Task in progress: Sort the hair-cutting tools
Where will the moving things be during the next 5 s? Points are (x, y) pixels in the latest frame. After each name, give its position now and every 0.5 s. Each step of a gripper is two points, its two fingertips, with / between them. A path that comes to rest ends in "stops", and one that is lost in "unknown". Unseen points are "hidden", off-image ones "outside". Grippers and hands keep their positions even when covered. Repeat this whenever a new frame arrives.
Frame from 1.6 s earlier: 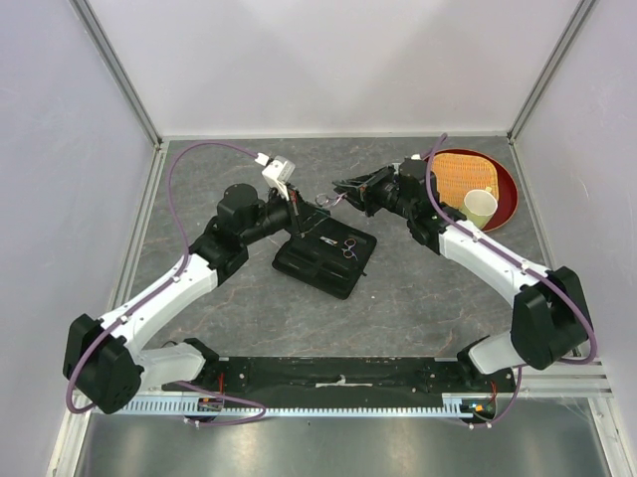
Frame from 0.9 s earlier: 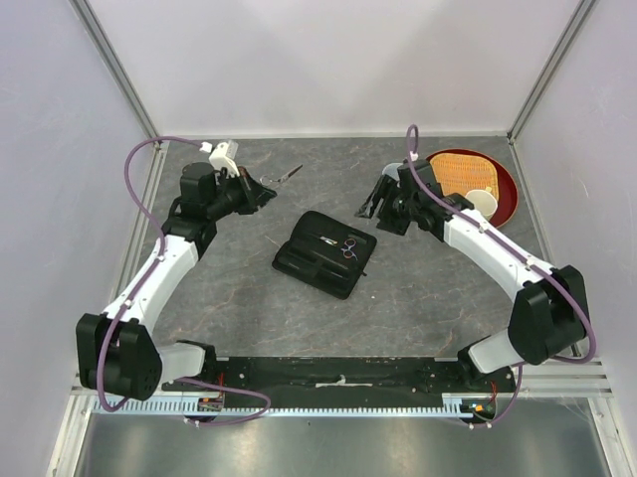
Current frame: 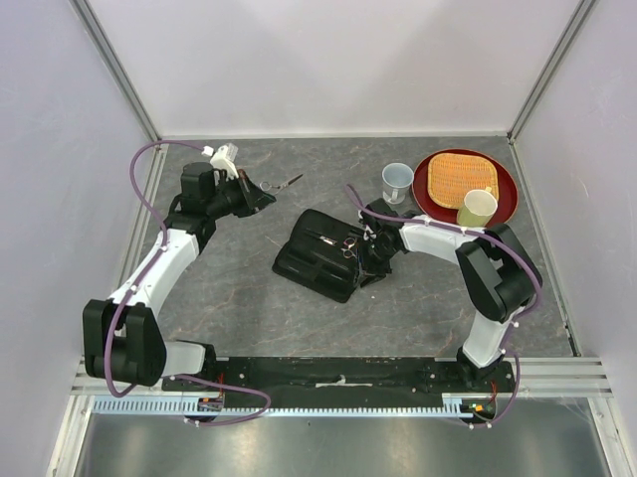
black zippered tool case: (322, 255) (329, 260) (335, 265) (338, 268) (338, 268) (338, 268) (338, 268) (340, 266) (338, 268) (336, 268) (333, 268)
silver hair scissors: (281, 184) (288, 199) (294, 213) (297, 231) (291, 253) (292, 255) (294, 251) (305, 246) (308, 246) (304, 248) (300, 251)
robot's left gripper: (273, 198)/(273, 198) (279, 203)/(279, 203) (289, 224)/(289, 224) (281, 236)/(281, 236) (279, 262)/(279, 262) (281, 264)/(281, 264) (286, 261)/(286, 261) (295, 256)/(295, 256) (298, 255)/(298, 255) (303, 263)/(306, 253) (289, 261)/(301, 246)
robot's right gripper: (356, 285)/(361, 285) (361, 284)/(361, 284) (383, 272)/(389, 271) (369, 240)/(386, 239) (354, 229)/(370, 231) (354, 227)/(367, 229) (355, 228)/(361, 230) (353, 228)/(359, 230) stops

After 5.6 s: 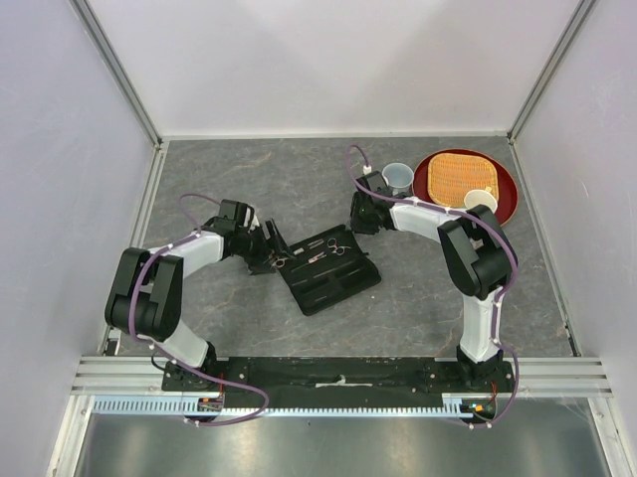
black zippered tool case: (328, 270) (328, 270) (328, 270) (327, 270) (327, 270) (327, 268) (326, 267) (326, 270) (323, 276) (315, 287) (314, 287)
silver hair scissors: (298, 252) (299, 251) (300, 250) (302, 250) (305, 248) (308, 246) (309, 245) (310, 247) (314, 250) (322, 260) (323, 260)
silver hair scissors: (328, 252) (328, 252) (328, 252) (328, 252) (328, 252) (328, 251) (328, 250) (329, 254) (331, 262) (329, 279) (330, 279)
robot's left gripper: (275, 269)/(294, 256) (270, 272)/(284, 265) (274, 268)/(279, 265) (283, 271)/(284, 271) (289, 264)/(289, 264) (289, 259)/(294, 257) (286, 234)/(292, 233) (284, 261)/(289, 261) (303, 291)/(307, 292) (275, 297)/(275, 297) (255, 315)/(255, 315)
robot's right gripper: (348, 229)/(356, 231) (350, 234)/(358, 235) (350, 239)/(358, 239) (350, 239)/(357, 240) (350, 239)/(357, 240) (348, 240)/(361, 240) (356, 228)/(368, 228) (332, 216)/(335, 216) (349, 238)/(352, 238) (359, 270)/(362, 270) (359, 270)/(361, 270)

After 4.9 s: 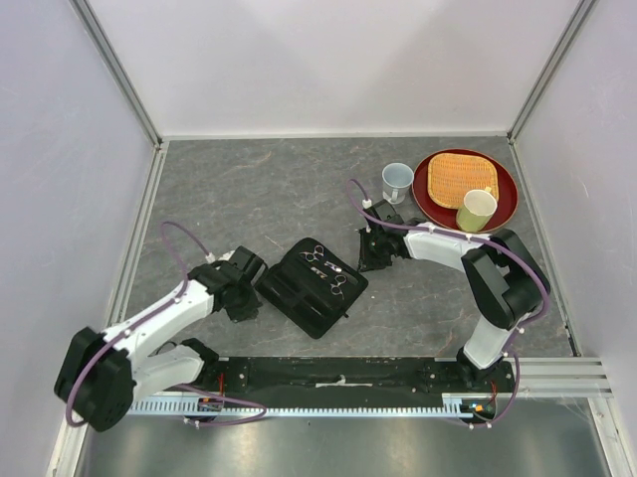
black zippered tool case: (314, 287) (317, 284) (327, 270) (328, 269) (328, 269) (328, 270) (328, 270) (328, 270) (325, 268) (321, 267) (320, 270)
robot's left gripper: (254, 315)/(254, 315) (267, 299)/(267, 299) (299, 254)/(305, 252) (308, 255)/(326, 250) (306, 258)/(325, 253) (307, 259)/(326, 253) (307, 260)/(326, 254) (306, 260)/(326, 253) (298, 270)/(321, 263) (300, 275)/(320, 268) (311, 278)/(319, 274)
robot's right gripper: (359, 270)/(361, 270) (357, 270)/(360, 270) (352, 275)/(355, 275) (361, 256)/(372, 255) (338, 281)/(354, 275) (323, 317)/(333, 312) (320, 319)/(327, 316) (324, 316)/(324, 316) (323, 312)/(323, 312) (308, 306)/(308, 306) (307, 316)/(307, 316)

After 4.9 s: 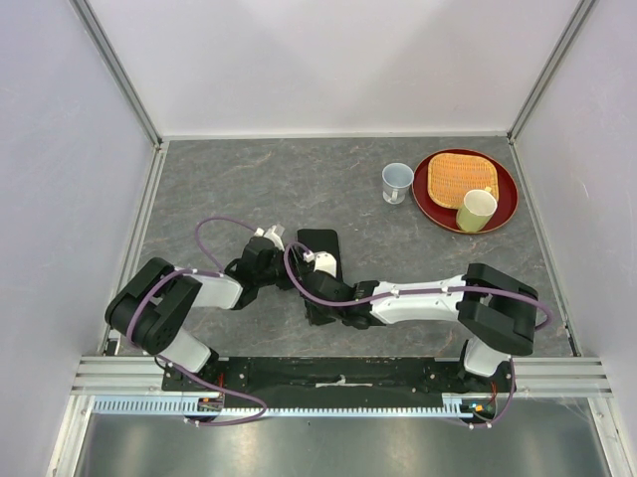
black zippered tool case: (320, 270) (320, 270) (322, 270) (323, 266) (324, 259) (324, 255) (323, 251) (325, 256) (325, 269) (323, 268) (324, 247)
robot's left gripper: (311, 278)/(319, 274) (311, 278)/(319, 274) (312, 278)/(320, 275) (314, 275)/(321, 272) (315, 269)/(320, 267) (314, 265)/(319, 264) (313, 262)/(317, 261) (315, 265)/(319, 265) (312, 280)/(314, 281) (307, 289)/(310, 292) (309, 260)/(312, 263)
robot's right gripper: (307, 315)/(307, 315) (314, 324)/(314, 324) (325, 324)/(325, 324) (339, 320)/(339, 320) (341, 315)/(341, 315) (341, 314)/(341, 314) (346, 305)/(346, 305) (349, 297)/(349, 297) (358, 280)/(358, 280) (369, 256)/(369, 256) (368, 215)/(368, 215)

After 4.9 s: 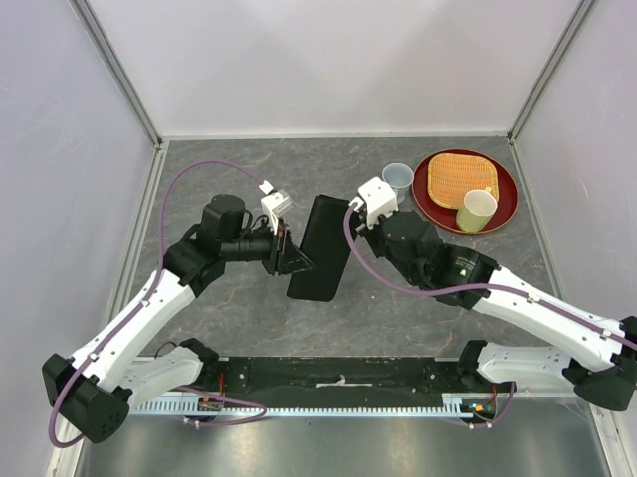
black zippered tool case: (323, 247) (324, 243) (328, 241) (331, 243) (332, 245) (331, 245) (335, 244) (325, 247) (321, 252) (316, 254) (314, 263)
robot's left gripper: (309, 261)/(312, 264) (310, 261)/(313, 264) (315, 260)/(318, 264) (318, 258)/(320, 262) (319, 260)/(321, 263) (316, 260)/(319, 263) (322, 263)/(324, 266) (326, 256)/(331, 262) (332, 244)/(335, 247) (329, 249)/(332, 252) (327, 261)/(329, 265)
robot's right gripper: (369, 219)/(369, 219) (371, 200)/(371, 200) (361, 188)/(361, 188) (362, 186)/(362, 186) (352, 187)/(352, 187) (357, 194)/(357, 194) (357, 197)/(357, 197) (353, 198)/(353, 198) (349, 211)/(349, 211) (350, 213)/(350, 213) (336, 217)/(336, 217)

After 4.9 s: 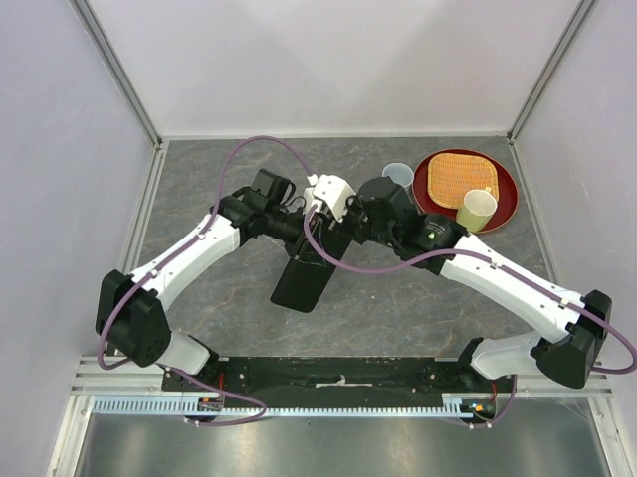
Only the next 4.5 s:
black zippered tool case: (314, 263) (314, 259) (313, 254) (313, 249) (312, 255) (315, 259) (315, 261) (318, 252) (345, 180) (356, 137)
robot's left gripper: (327, 260)/(329, 264) (328, 259)/(330, 263) (326, 249)/(329, 253) (326, 241)/(329, 245) (323, 247)/(326, 251) (327, 258)/(329, 263) (331, 267)/(331, 271) (332, 261)/(333, 266) (288, 187)/(313, 212) (309, 172)/(334, 190)
robot's right gripper: (337, 217)/(337, 217) (333, 212)/(333, 212) (337, 207)/(337, 207) (338, 199)/(338, 199) (341, 183)/(363, 184) (337, 203)/(363, 190) (336, 236)/(342, 209) (334, 237)/(334, 236) (356, 191)/(359, 188) (387, 115)/(390, 117)

